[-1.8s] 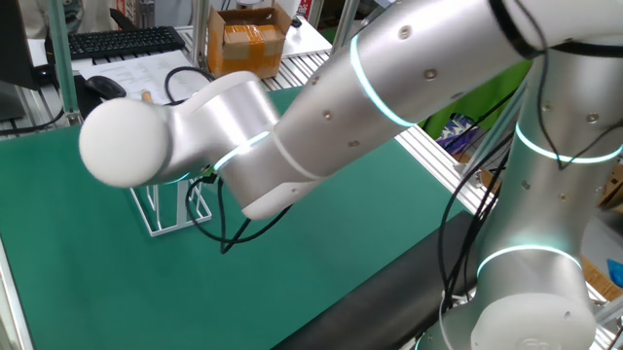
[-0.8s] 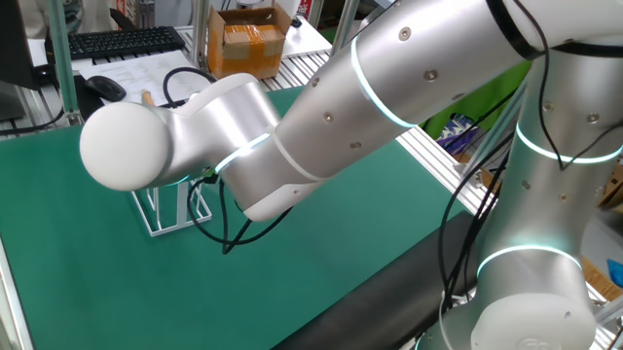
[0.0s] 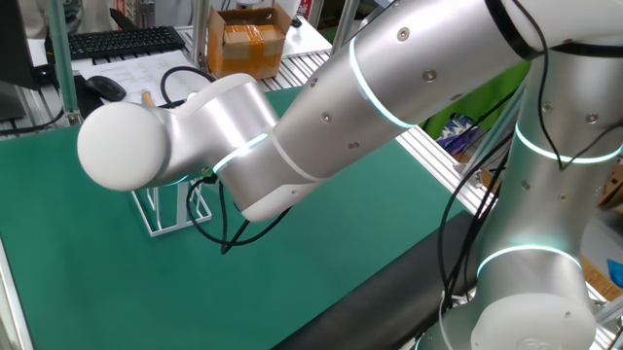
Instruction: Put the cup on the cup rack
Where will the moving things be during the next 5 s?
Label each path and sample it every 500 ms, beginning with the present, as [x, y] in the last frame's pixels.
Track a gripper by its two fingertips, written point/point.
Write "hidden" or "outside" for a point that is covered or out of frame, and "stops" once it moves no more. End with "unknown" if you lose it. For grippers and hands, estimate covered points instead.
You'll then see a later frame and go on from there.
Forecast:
clear glass cup: hidden hidden [200, 169] [207, 168] [211, 169] [215, 170] [218, 171] stops
gripper: [211, 144]/[243, 159] [209, 142]/[249, 160] [210, 142]/[253, 158] [221, 141]/[257, 154] [224, 142]/[259, 153] [224, 144]/[259, 157] [226, 145]/[261, 156] [225, 145]/[260, 157] [225, 144]/[260, 158] [226, 144]/[261, 158] [220, 147]/[256, 161]

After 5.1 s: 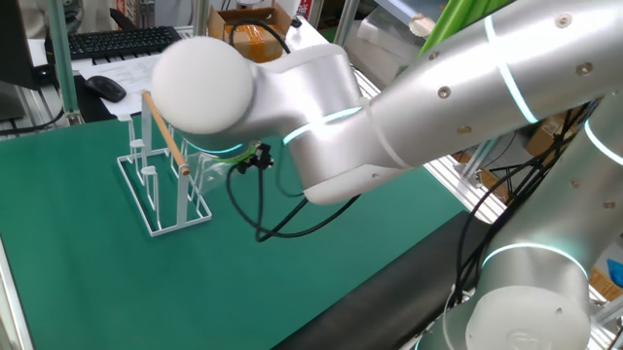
clear glass cup: [219, 166] [220, 163] [220, 162] [219, 161] [219, 162] [219, 163] [218, 165] [218, 168] [216, 169] [212, 170] [205, 173]
gripper: [218, 147]/[254, 162] [224, 148]/[258, 161] [237, 146]/[265, 154] [250, 144]/[269, 150] [259, 146]/[269, 148] [252, 149]/[252, 150] [250, 151]/[250, 151] [245, 152]/[245, 152] [242, 154]/[242, 154] [239, 155]/[239, 155] [231, 158]/[231, 158]

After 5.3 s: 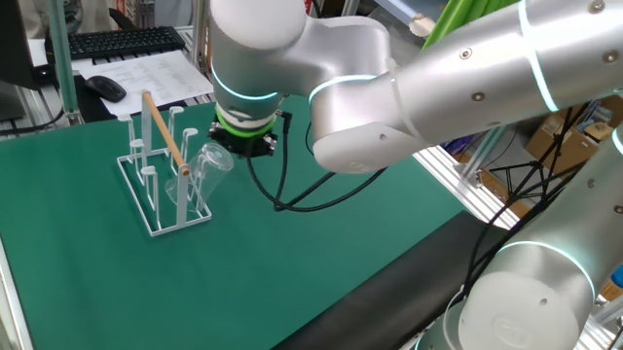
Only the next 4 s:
gripper: [238, 156]/[238, 156] [240, 154]/[240, 154] [242, 153]/[242, 153] [238, 155]/[238, 155] [246, 155]/[246, 155] [240, 166]/[240, 166] [244, 178]/[244, 178] [248, 178]/[248, 178] [254, 177]/[254, 177]

